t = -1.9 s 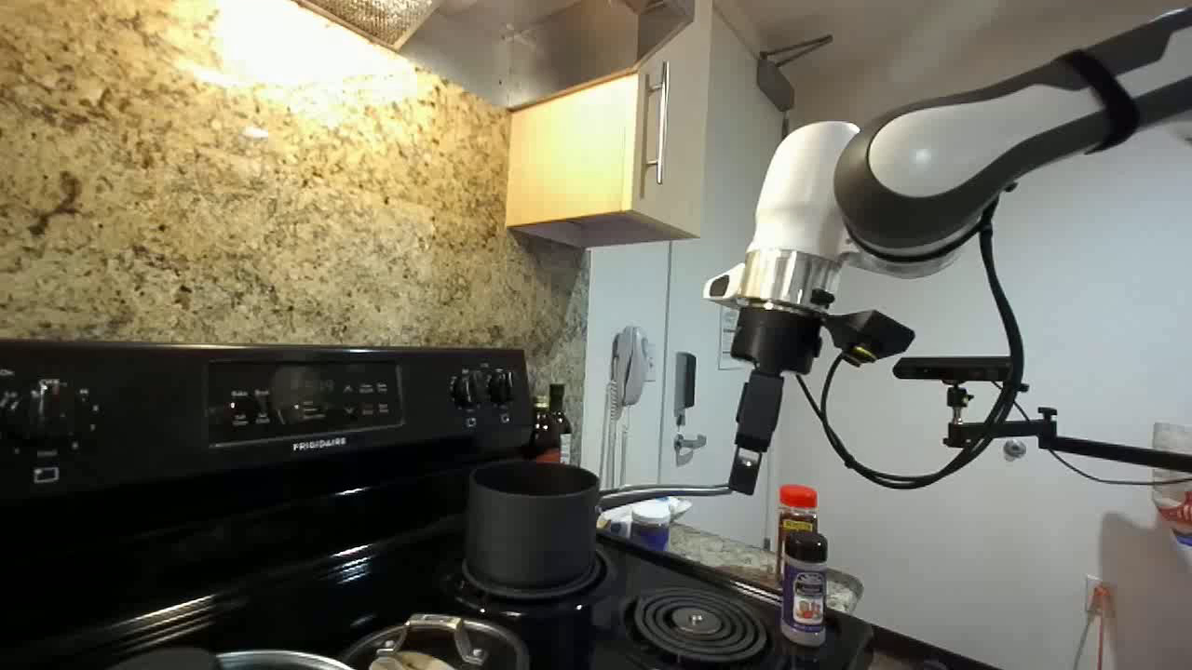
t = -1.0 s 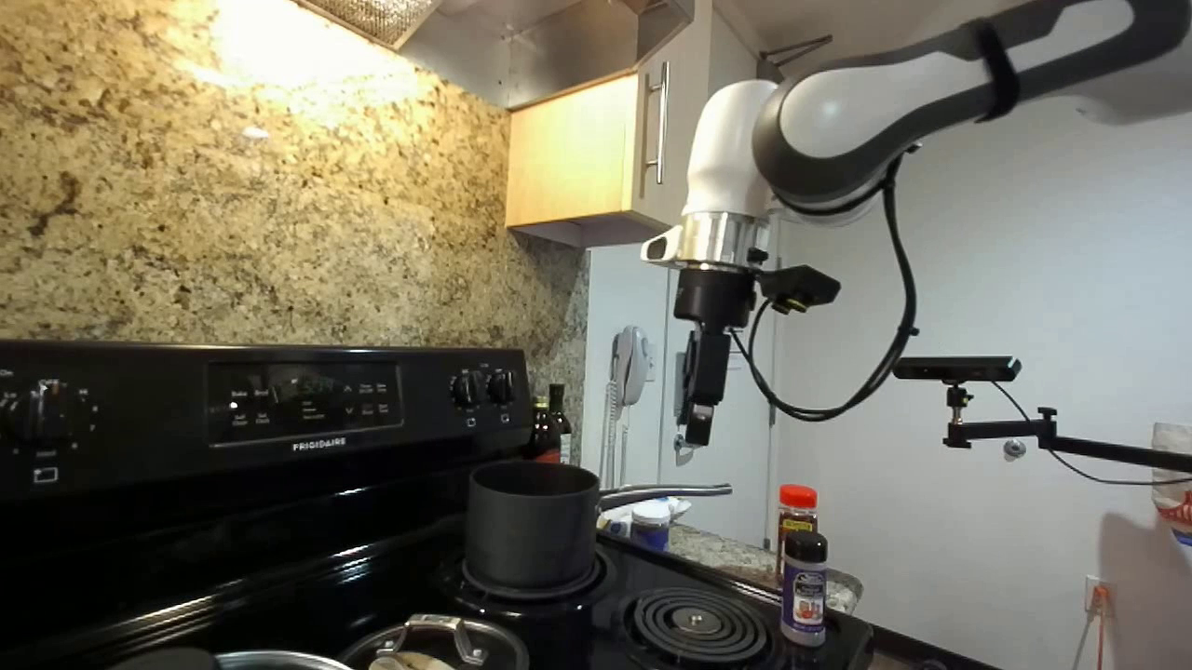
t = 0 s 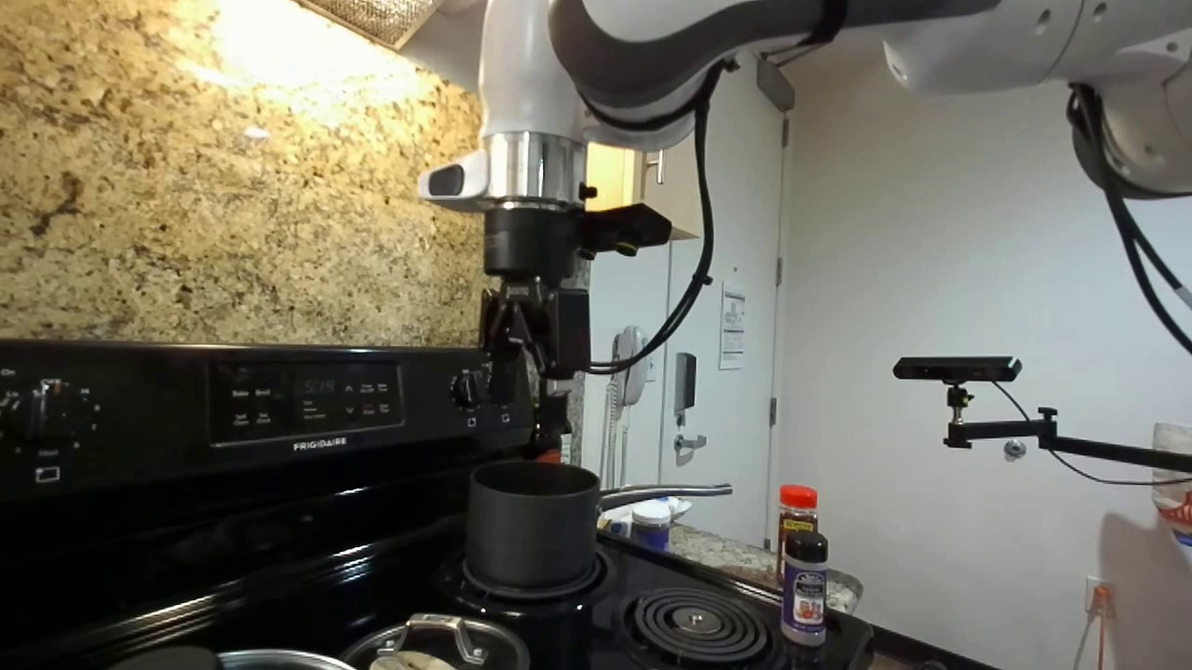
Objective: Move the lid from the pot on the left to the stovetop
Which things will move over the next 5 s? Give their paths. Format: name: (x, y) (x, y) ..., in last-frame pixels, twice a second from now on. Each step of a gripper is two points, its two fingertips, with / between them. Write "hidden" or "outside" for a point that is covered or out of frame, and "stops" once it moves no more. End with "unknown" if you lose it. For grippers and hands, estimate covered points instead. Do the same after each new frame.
gripper: (506, 403)/(551, 425) (504, 403)/(549, 425) (449, 447)/(508, 476) (338, 522)/(424, 564) (193, 606)/(291, 658) (120, 643)/outside outside outside (158, 641)/(217, 668) (239, 572)/(299, 588) (296, 515)/(358, 521)

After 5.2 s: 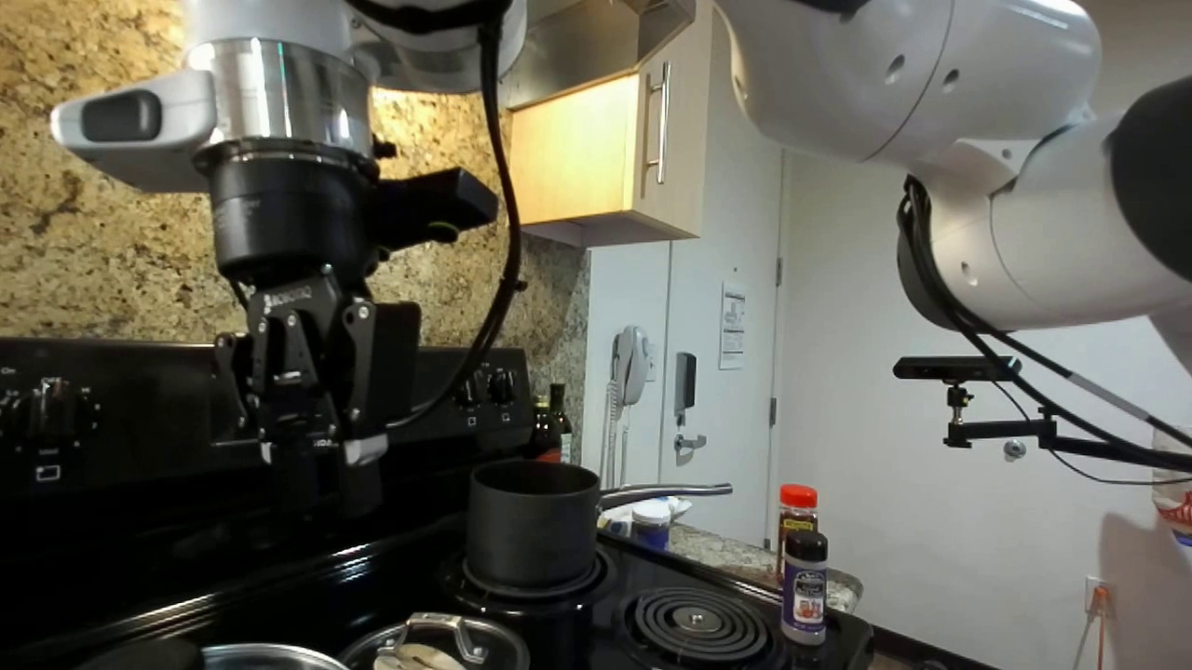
gripper: (305, 506)/(361, 511) (308, 476)/(391, 483) (288, 471)/(376, 482) (211, 538)/(304, 563) (111, 625)/outside (86, 654)/outside outside outside outside outside outside

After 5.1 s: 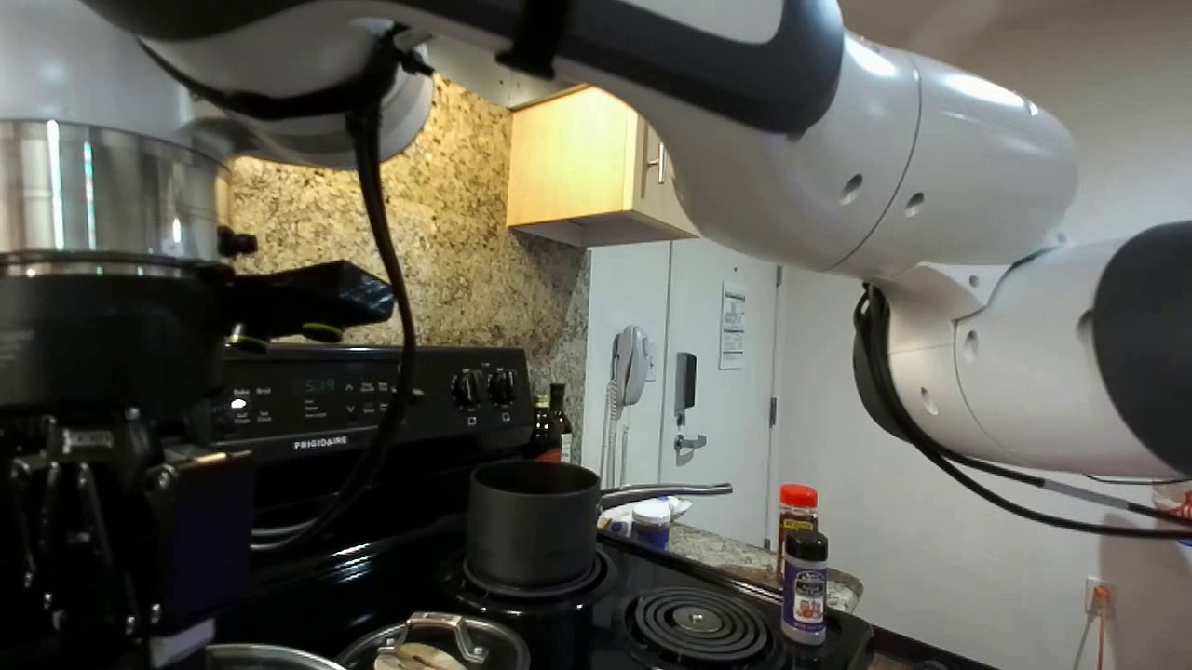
glass lid with black knob: (182, 664) (179, 668) (176, 668) (168, 668) (175, 668) (204, 666) (233, 664) (213, 655) (209, 611) (265, 525) (322, 438)
gripper: outside outside outside outside outside outside (201, 666)/outside (180, 644)/(244, 668) (157, 559)/(215, 587) (203, 451)/(254, 475) (327, 337)/(362, 351)

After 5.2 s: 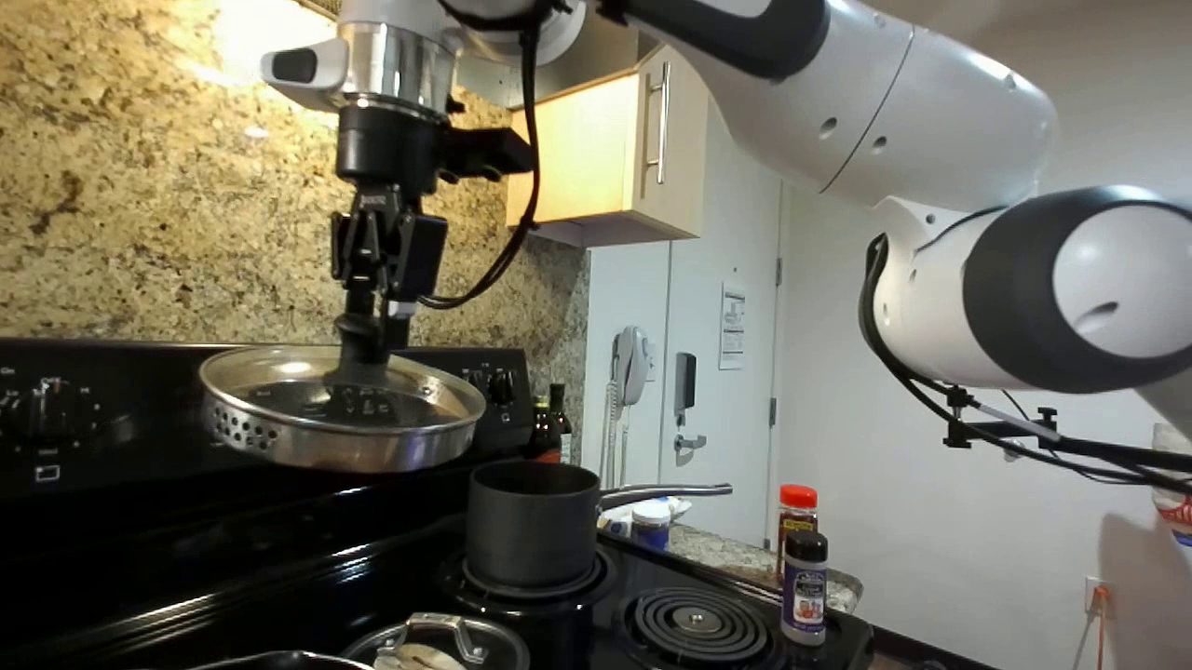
glass lid with black knob: (345, 404) (356, 410) (368, 416) (378, 416) (387, 402) (383, 399) (374, 404) (383, 386) (391, 369) (380, 426) (341, 511)
gripper: (362, 336)/(392, 348) (384, 349)/(409, 360) (383, 361)/(408, 372) (396, 355)/(419, 365) (404, 348)/(421, 358) (403, 346)/(418, 356) (396, 357)/(409, 365) (420, 335)/(421, 339) (420, 331)/(419, 336) (409, 374)/(410, 379) (369, 453)/(374, 461)

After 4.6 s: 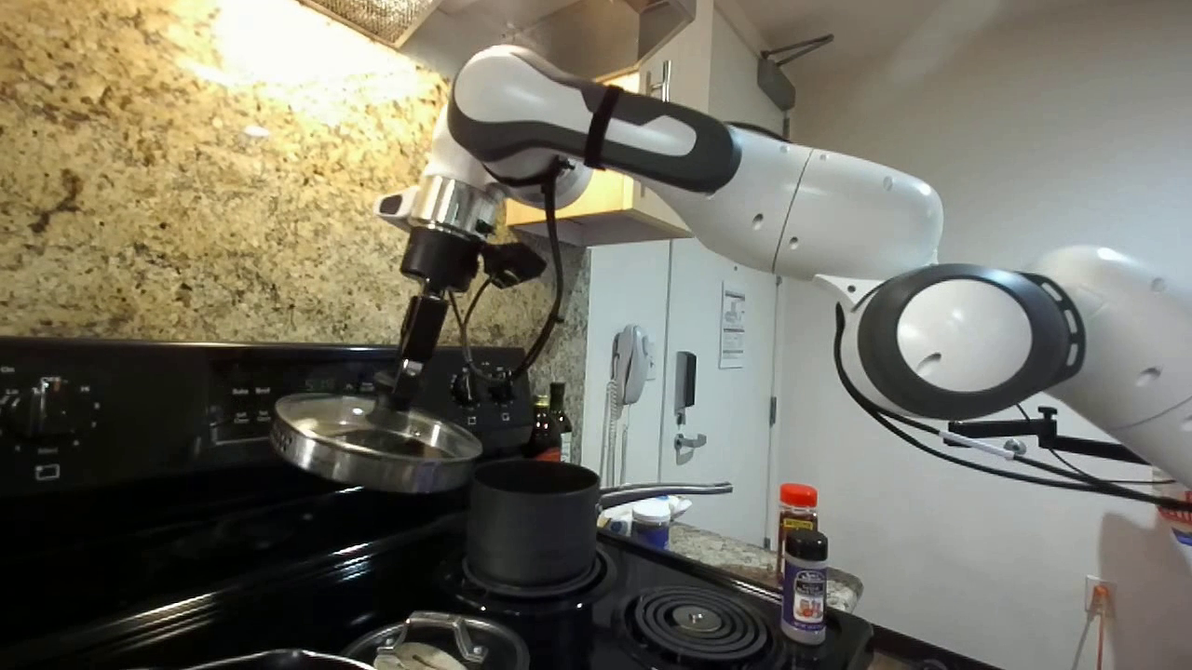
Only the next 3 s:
glass lid with black knob: (378, 437) (335, 527) (337, 581) (352, 609) (380, 630) (389, 635) (389, 635)
gripper: (403, 392)/(405, 398) (362, 466)/(367, 474) (364, 516)/(369, 527) (372, 543)/(377, 554) (398, 578)/(406, 588) (406, 577)/(413, 587) (402, 561)/(414, 576)

